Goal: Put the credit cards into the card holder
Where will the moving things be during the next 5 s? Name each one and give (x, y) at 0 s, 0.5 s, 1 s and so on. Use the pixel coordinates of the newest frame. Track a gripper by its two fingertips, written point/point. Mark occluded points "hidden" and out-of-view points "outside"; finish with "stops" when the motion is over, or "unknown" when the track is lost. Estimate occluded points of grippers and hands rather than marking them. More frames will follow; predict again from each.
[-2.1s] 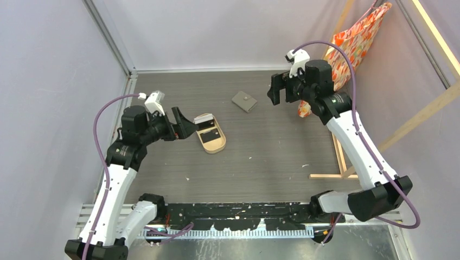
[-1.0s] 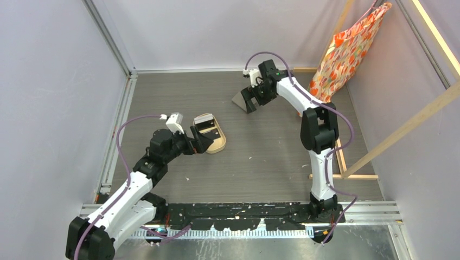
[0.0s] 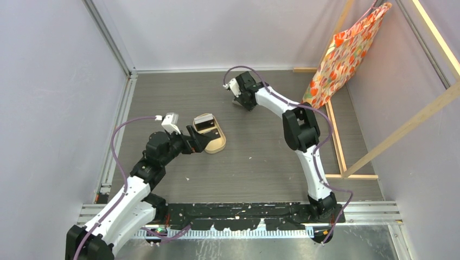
grey folding card holder: (244, 101) (258, 142) (263, 167) stops
robot's left gripper: (195, 138)/(210, 137) (204, 146)/(215, 146) (219, 166)/(226, 166) (233, 166)/(238, 166) (247, 173)/(252, 171) (249, 174)/(254, 171) (250, 175)/(254, 172) (251, 173)/(254, 171) (251, 172)/(255, 170) (253, 170)/(253, 170) (250, 171)/(251, 171)
robot's right gripper: (251, 108)/(251, 108) (270, 145)/(270, 145) (280, 175)/(276, 166) (271, 173)/(268, 157) (264, 172)/(263, 161) (263, 168)/(263, 163) (263, 165)/(263, 165) (260, 163)/(260, 163) (259, 164)/(259, 164) (260, 164)/(260, 164) (261, 152)/(261, 152)

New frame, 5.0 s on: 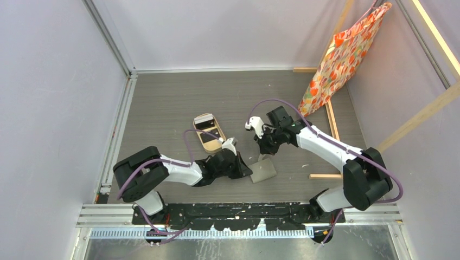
grey folding card holder: (262, 170) (261, 163) (266, 154) stops
robot's left gripper: (251, 171)/(251, 171) (252, 162)/(252, 162) (255, 162)/(258, 164) (248, 174)/(252, 175) (248, 158)/(253, 160) (230, 156)/(239, 160) (221, 157)/(232, 160) (226, 162)/(236, 163) (229, 165)/(239, 165) (231, 166)/(241, 166) (240, 164)/(248, 163)
robot's right gripper: (262, 152)/(262, 152) (266, 143)/(266, 143) (270, 135)/(270, 135) (269, 135)/(269, 135) (272, 131)/(272, 131) (272, 128)/(283, 117) (266, 169)/(266, 159) (265, 161)/(268, 150) (266, 167)/(271, 151) (266, 163)/(270, 153) (264, 161)/(269, 151)

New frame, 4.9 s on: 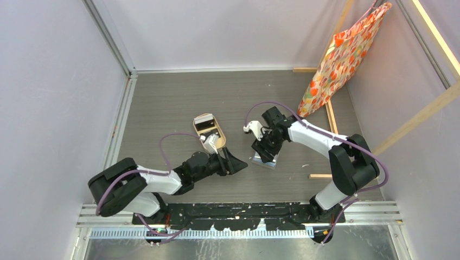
grey folding card holder: (266, 155) (267, 154) (269, 152) (270, 151) (272, 150) (273, 150) (275, 148) (275, 149) (273, 152) stops
robot's left gripper: (238, 165)/(247, 164) (252, 164)/(255, 164) (256, 164)/(258, 163) (259, 155)/(261, 154) (259, 151)/(261, 150) (261, 149)/(263, 148) (261, 149)/(264, 147) (259, 148)/(264, 146) (259, 147)/(263, 144) (264, 147)/(268, 145) (272, 146)/(275, 143)
robot's right gripper: (264, 161)/(269, 152) (265, 161)/(271, 151) (266, 157)/(269, 152) (269, 153)/(270, 152) (270, 151)/(272, 150) (278, 141)/(278, 141) (280, 145)/(280, 145) (277, 149)/(277, 149) (274, 154)/(274, 154) (272, 154)/(272, 154) (277, 146)/(279, 145)

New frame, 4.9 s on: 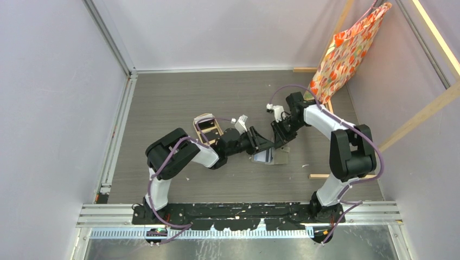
robot's left gripper: (271, 146)/(274, 144) (278, 150)/(281, 148) (278, 154)/(279, 153) (270, 147)/(275, 146) (259, 149)/(264, 149) (255, 152)/(261, 151) (255, 153)/(261, 153) (257, 154)/(263, 154) (257, 150)/(263, 149) (258, 153)/(263, 153) (260, 153)/(264, 153)
robot's right gripper: (276, 148)/(277, 147) (286, 139)/(286, 138) (280, 145)/(280, 145) (283, 151)/(283, 151) (283, 149)/(283, 149) (274, 147)/(274, 147) (271, 151)/(271, 151) stops

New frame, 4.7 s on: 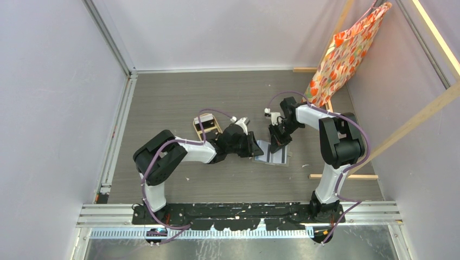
grey folding card holder: (271, 154) (273, 153) (280, 150) (286, 149) (289, 148) (292, 148) (284, 148) (259, 155) (258, 160) (263, 161) (264, 161)
robot's left gripper: (259, 153)/(263, 153) (264, 151)/(268, 151) (271, 149)/(274, 148) (283, 147)/(286, 146) (292, 153)/(296, 152) (284, 147)/(289, 145) (275, 145)/(275, 145) (252, 152)/(252, 152) (254, 153)/(257, 153) (263, 153)/(267, 151) (268, 154)/(272, 152)
robot's right gripper: (272, 152)/(272, 152) (272, 150)/(273, 150) (279, 140)/(280, 139) (289, 139)/(290, 139) (293, 139)/(293, 139) (291, 140)/(292, 140) (287, 141)/(287, 141) (274, 146)/(275, 145) (270, 153)/(270, 153) stops

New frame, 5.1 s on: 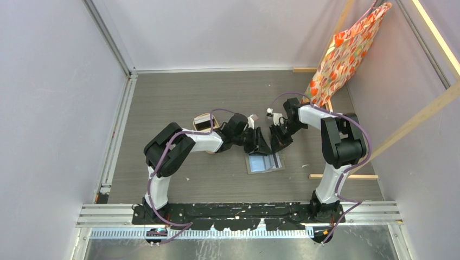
robot's left gripper: (267, 154)/(272, 153) (267, 156)/(271, 154) (258, 148)/(262, 148) (252, 142)/(260, 143) (255, 139)/(268, 149) (256, 157)/(266, 162) (262, 160)/(269, 162) (261, 160)/(268, 162) (259, 160)/(267, 160) (259, 159)/(266, 160) (249, 145)/(256, 148)
robot's right gripper: (271, 153)/(272, 153) (274, 152)/(275, 152) (283, 140)/(287, 139) (278, 148)/(282, 147) (275, 152)/(279, 152) (276, 153)/(279, 153) (276, 155)/(279, 155) (274, 156)/(277, 156) (269, 153)/(271, 153) (271, 146)/(274, 145) (277, 149)/(281, 143)

